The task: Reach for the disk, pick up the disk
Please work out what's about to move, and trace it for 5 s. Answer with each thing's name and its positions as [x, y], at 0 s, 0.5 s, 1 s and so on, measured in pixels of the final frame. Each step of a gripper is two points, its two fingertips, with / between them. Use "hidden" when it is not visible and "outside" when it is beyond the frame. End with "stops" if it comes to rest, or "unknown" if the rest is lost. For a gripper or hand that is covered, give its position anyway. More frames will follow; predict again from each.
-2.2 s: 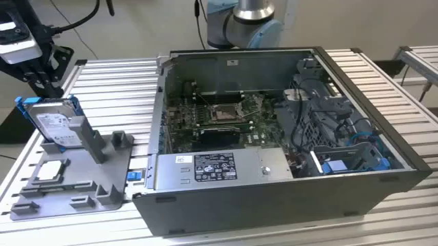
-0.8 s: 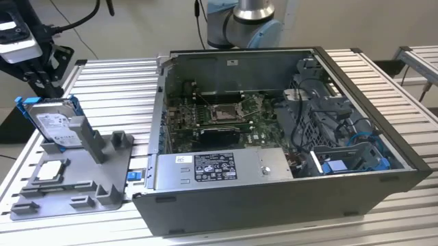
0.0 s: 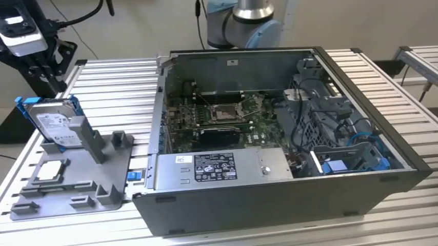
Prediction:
gripper: [65, 94]/[65, 94] [64, 92]/[64, 92] [57, 91]/[57, 91] [48, 91]/[48, 91] [40, 92]/[40, 92] [34, 94]/[34, 94] [29, 95]/[29, 95] stops

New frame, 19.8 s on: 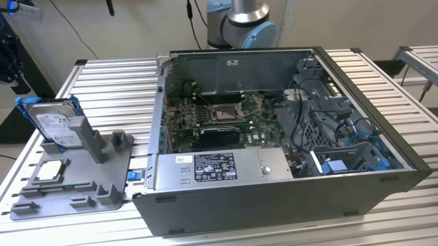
gripper: [27, 97]/[27, 97] [28, 98]/[28, 98] [28, 98]/[28, 98] [33, 80]/[14, 108] [33, 81]/[14, 108] [33, 81]/[14, 108] [35, 83]/[16, 110] [37, 86]/[19, 113] [40, 88]/[22, 116] [42, 89]/[25, 117] [45, 92]/[28, 120]

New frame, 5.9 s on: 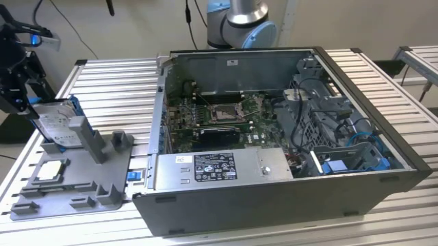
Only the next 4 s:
gripper: [49, 98]/[33, 125] [51, 100]/[35, 128] [52, 103]/[37, 130] [54, 105]/[39, 132] [55, 107]/[41, 134] [56, 108]/[42, 136] [57, 108]/[43, 136] [53, 125]/[53, 125] [53, 125]/[53, 125]

